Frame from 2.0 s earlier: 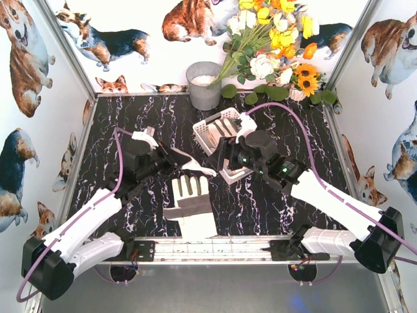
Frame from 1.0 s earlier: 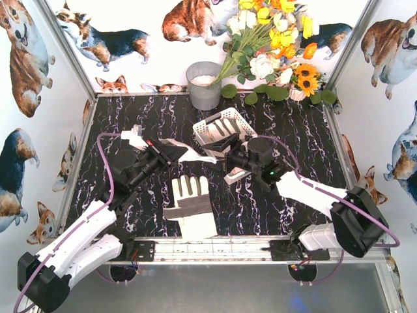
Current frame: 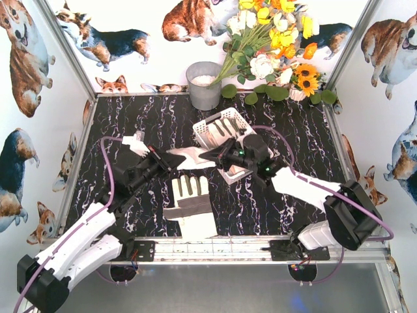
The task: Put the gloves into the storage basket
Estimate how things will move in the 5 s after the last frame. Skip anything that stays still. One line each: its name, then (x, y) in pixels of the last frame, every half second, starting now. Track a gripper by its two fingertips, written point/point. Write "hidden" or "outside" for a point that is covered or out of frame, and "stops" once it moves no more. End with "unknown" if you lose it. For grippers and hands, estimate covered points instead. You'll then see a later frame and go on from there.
cream work glove: (191, 160) (192, 168) (189, 172) (189, 179) (190, 188) (192, 195) (192, 198) (190, 200) (187, 203) stops
robot's left gripper: (185, 156)/(185, 156) (185, 169)/(185, 169) (180, 172)/(180, 172) (182, 188)/(182, 188) (183, 198)/(183, 198) (183, 208)/(188, 205) (179, 203)/(184, 199) (178, 198)/(178, 198) (174, 203)/(174, 203) (175, 210)/(175, 210) (176, 211)/(177, 211)
robot's right gripper: (200, 156)/(200, 156) (199, 169)/(199, 169) (195, 173)/(195, 173) (196, 188)/(196, 188) (198, 196)/(198, 196) (201, 203)/(201, 203) (202, 207)/(202, 207) (202, 208)/(202, 208) (199, 210)/(199, 210) (200, 214)/(200, 214) (202, 218)/(205, 218)

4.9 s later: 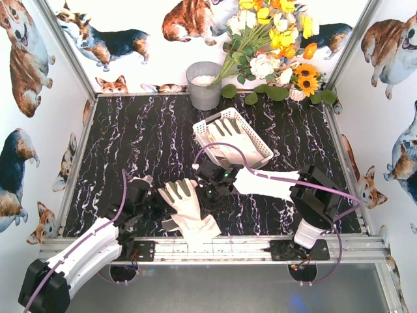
cream work glove: (188, 206) (189, 207) (190, 207) (192, 207) (194, 207) (196, 207) (196, 207) (197, 206) (198, 205) (200, 205) (202, 205)
cream work glove with grey band: (190, 212) (190, 212) (191, 212) (192, 211) (193, 211) (193, 211) (194, 211) (194, 210) (194, 209) (196, 209) (198, 209)
robot's left gripper: (176, 211)/(176, 211) (174, 212)/(177, 210) (173, 208)/(177, 206) (178, 204)/(182, 201) (180, 201)/(185, 198) (183, 199)/(186, 196) (183, 198)/(185, 196) (182, 196)/(183, 194) (185, 195)/(185, 194) (183, 197)/(186, 195) (187, 194)/(196, 195)
robot's right gripper: (202, 218)/(204, 217) (204, 218)/(205, 218) (205, 217)/(205, 217) (208, 220)/(211, 219) (206, 214)/(218, 210) (189, 215)/(200, 212) (183, 217)/(194, 216) (182, 215)/(193, 214) (182, 213)/(192, 213) (190, 211)/(190, 211) (192, 210)/(192, 210)

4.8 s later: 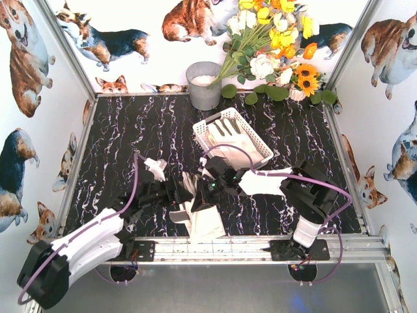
robot's left gripper: (184, 197)/(192, 195) (191, 190)/(201, 193) (192, 194)/(202, 195) (190, 199)/(201, 199) (190, 203)/(199, 203) (188, 200)/(194, 200) (189, 195)/(192, 195) (186, 198)/(190, 197) (184, 199)/(189, 200) (187, 193)/(191, 192) (187, 202)/(191, 202)

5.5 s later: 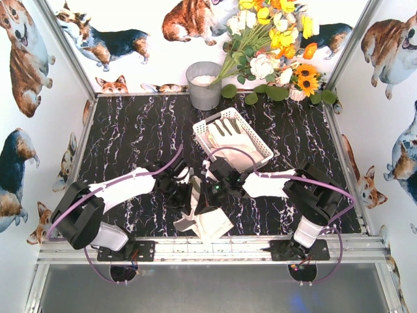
cream work glove: (206, 207) (206, 207) (204, 207) (204, 207) (204, 208) (203, 208) (203, 208) (202, 209) (200, 210) stops
robot's left gripper: (185, 215)/(190, 215) (181, 218)/(188, 218) (176, 198)/(186, 197) (184, 195)/(188, 194) (187, 190)/(190, 190) (191, 196)/(191, 196) (187, 205)/(187, 205) (193, 195)/(194, 195) (194, 217)/(195, 216) (194, 218)/(195, 218) (190, 214)/(191, 214)
robot's right gripper: (195, 213)/(195, 213) (195, 212)/(196, 212) (191, 213)/(196, 212) (198, 216)/(199, 216) (195, 217)/(195, 217) (193, 220)/(193, 220) (194, 220)/(194, 220) (210, 209)/(215, 208) (220, 211)/(228, 210) (211, 212)/(219, 210) (211, 212)/(218, 210)

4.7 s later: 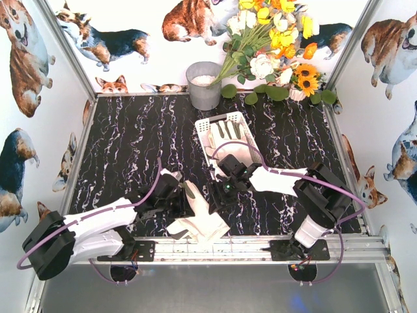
cream work glove: (199, 211) (197, 212) (197, 214) (197, 215) (196, 216) (196, 216) (196, 213) (196, 207) (199, 193) (202, 168) (210, 154)
cream work glove with grey band: (196, 215) (195, 215) (195, 217) (194, 219) (194, 219) (195, 219) (195, 216) (195, 211) (199, 197) (202, 173) (209, 158)
robot's left gripper: (191, 215)/(194, 215) (189, 219)/(189, 219) (187, 223)/(189, 222) (188, 220)/(189, 220) (185, 231)/(185, 231) (186, 231)/(186, 231) (178, 226)/(184, 224) (164, 205)/(180, 201) (156, 186)/(174, 182) (151, 177)/(170, 173) (146, 175)/(165, 171)
robot's right gripper: (210, 212)/(218, 210) (212, 209)/(219, 208) (218, 207)/(228, 204) (203, 206)/(212, 203) (198, 211)/(206, 208) (194, 216)/(198, 214) (194, 214)/(194, 214) (198, 207)/(198, 207) (203, 193)/(204, 193) (205, 168)/(205, 168) (215, 149)/(216, 148)

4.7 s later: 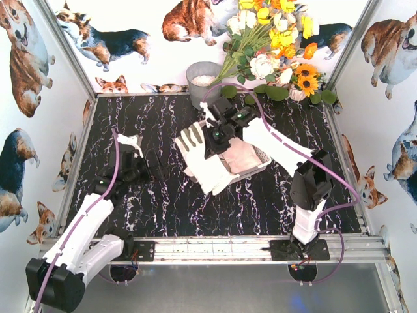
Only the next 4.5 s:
cream work glove: (204, 156) (216, 151) (226, 146) (231, 143) stops
cream work glove with grey band: (203, 161) (214, 155) (223, 149) (228, 146) stops
robot's left gripper: (147, 175)/(167, 170) (146, 176)/(165, 172) (143, 175)/(163, 171) (141, 176)/(161, 171) (140, 176)/(160, 171) (139, 174)/(160, 169) (139, 174)/(160, 170) (139, 171)/(160, 166) (114, 162)/(134, 153) (113, 169)/(134, 163)
robot's right gripper: (206, 157)/(207, 157) (223, 145)/(223, 145) (229, 144)/(230, 144) (235, 142)/(235, 141) (236, 140)/(238, 139) (236, 133)/(248, 128) (231, 141)/(243, 137) (228, 145)/(242, 140) (254, 135)/(270, 135) (281, 157)/(299, 160)

